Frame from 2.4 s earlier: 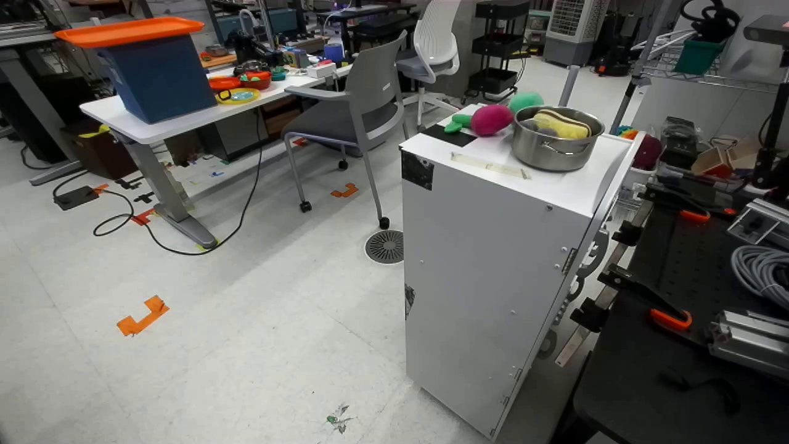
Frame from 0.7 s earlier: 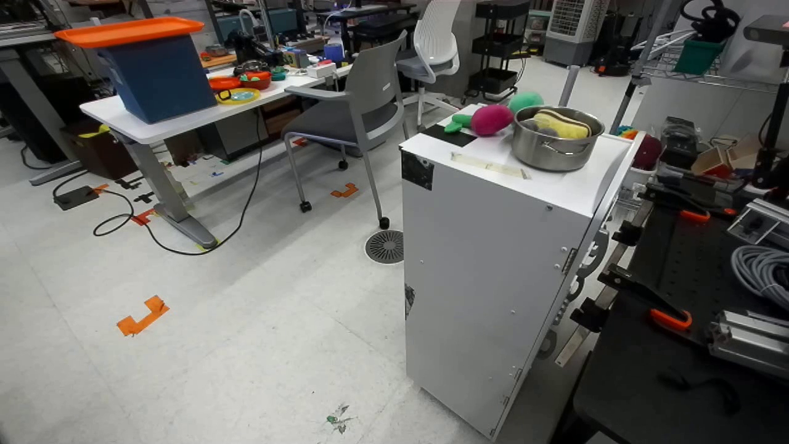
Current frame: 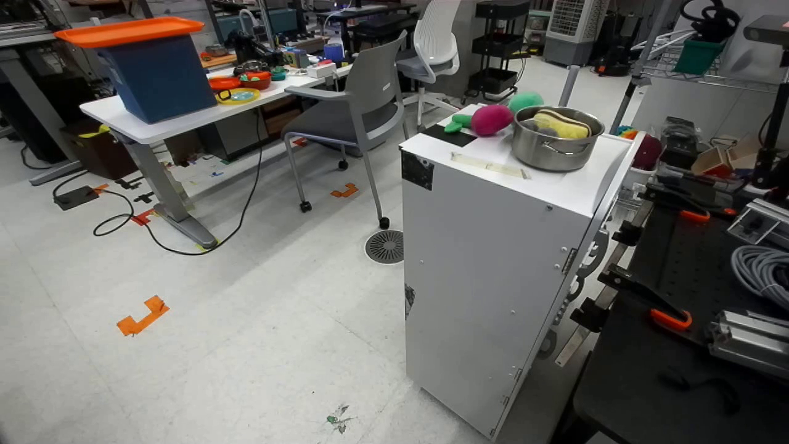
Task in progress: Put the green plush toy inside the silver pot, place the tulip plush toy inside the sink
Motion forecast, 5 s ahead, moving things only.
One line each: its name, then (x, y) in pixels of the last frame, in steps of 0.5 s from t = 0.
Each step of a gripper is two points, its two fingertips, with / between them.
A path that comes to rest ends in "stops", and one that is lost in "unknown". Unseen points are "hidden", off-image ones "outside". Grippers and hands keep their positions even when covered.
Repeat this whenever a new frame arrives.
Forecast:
black robot gripper: outside outside outside outside (522, 13)/(569, 20) (517, 41)/(563, 50) (512, 59)/(558, 67) (507, 66)/(553, 73) (502, 71)/(548, 76) (498, 75)/(544, 80) (504, 86)/(546, 87)

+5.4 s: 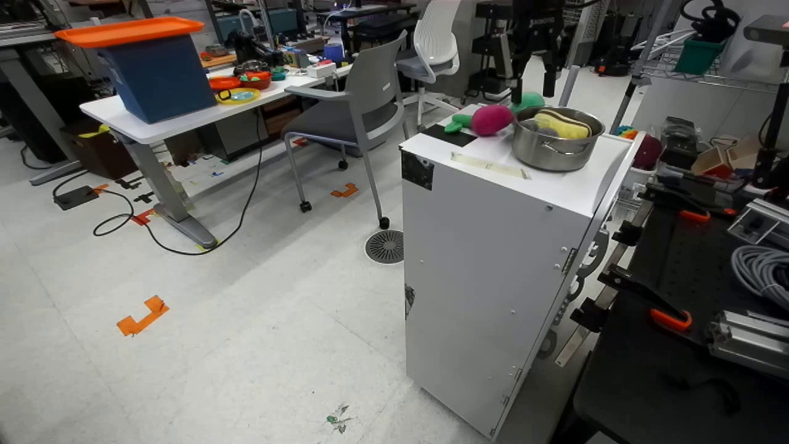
green plush toy: (529, 109) (532, 108) (534, 103) (533, 67) (546, 59) (564, 58) (581, 57) (584, 59) (575, 65) (546, 104) (546, 105)
black robot gripper: (517, 102)/(549, 96) (528, 102)/(548, 97) (539, 96)/(547, 93) (540, 60)/(547, 57) (557, 51)/(561, 47) (578, 48)/(579, 43) (599, 46)/(597, 40) (601, 49)/(600, 43) (596, 48)/(600, 40) (590, 48)/(613, 35) (587, 43)/(610, 31)

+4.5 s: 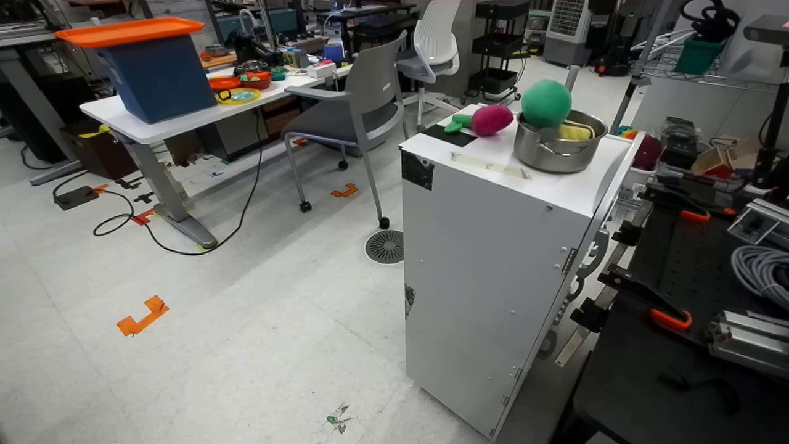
black robot gripper: (590, 48)/(613, 36) (588, 43)/(610, 31) (585, 38)/(608, 26) (567, 23)/(592, 14) (540, 31)/(565, 23) (511, 46)/(537, 37) (494, 78)/(520, 70) (490, 83)/(514, 75) (492, 95)/(516, 85) (494, 105)/(517, 95) (497, 113)/(515, 103)

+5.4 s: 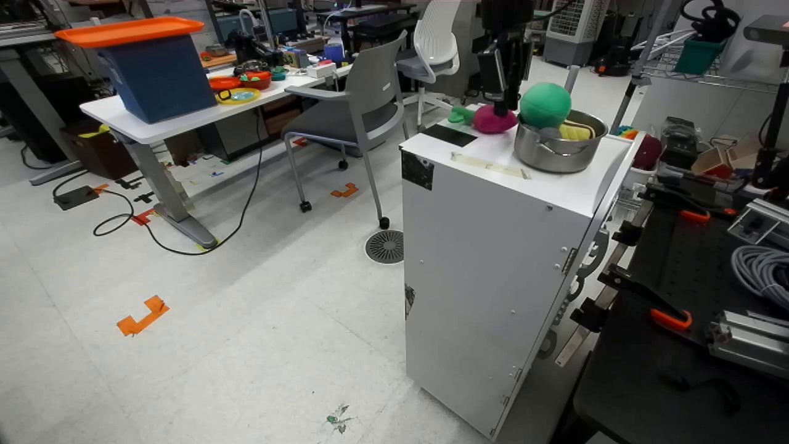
pink tulip plush toy: (486, 118) (487, 114) (483, 99) (505, 75) (527, 51) (554, 37) (588, 39) (601, 41) (597, 50) (590, 60) hidden
black robot gripper: (501, 117)/(512, 109) (504, 113)/(509, 106) (502, 99)/(507, 92) (526, 76)/(530, 69) (551, 52)/(554, 46) (581, 38)/(582, 32) (617, 39)/(616, 33) (631, 42)/(630, 36) (625, 52)/(624, 46) (616, 62)/(617, 56) (610, 62)/(617, 55)

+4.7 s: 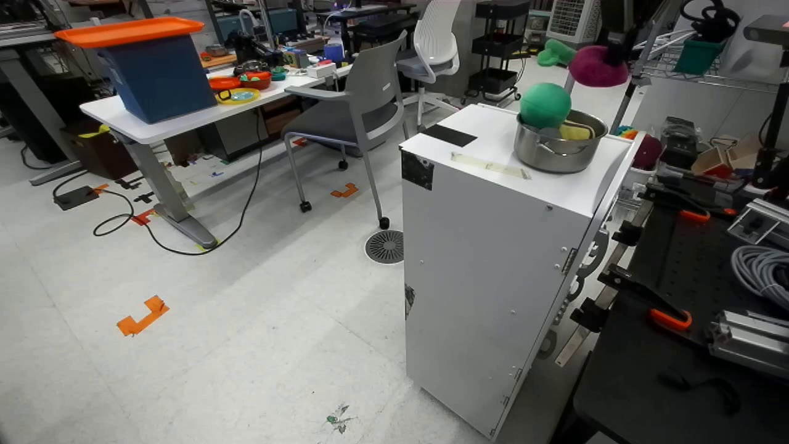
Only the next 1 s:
black robot gripper: (613, 65)/(614, 59) (607, 59)/(621, 51) (601, 53)/(627, 44)

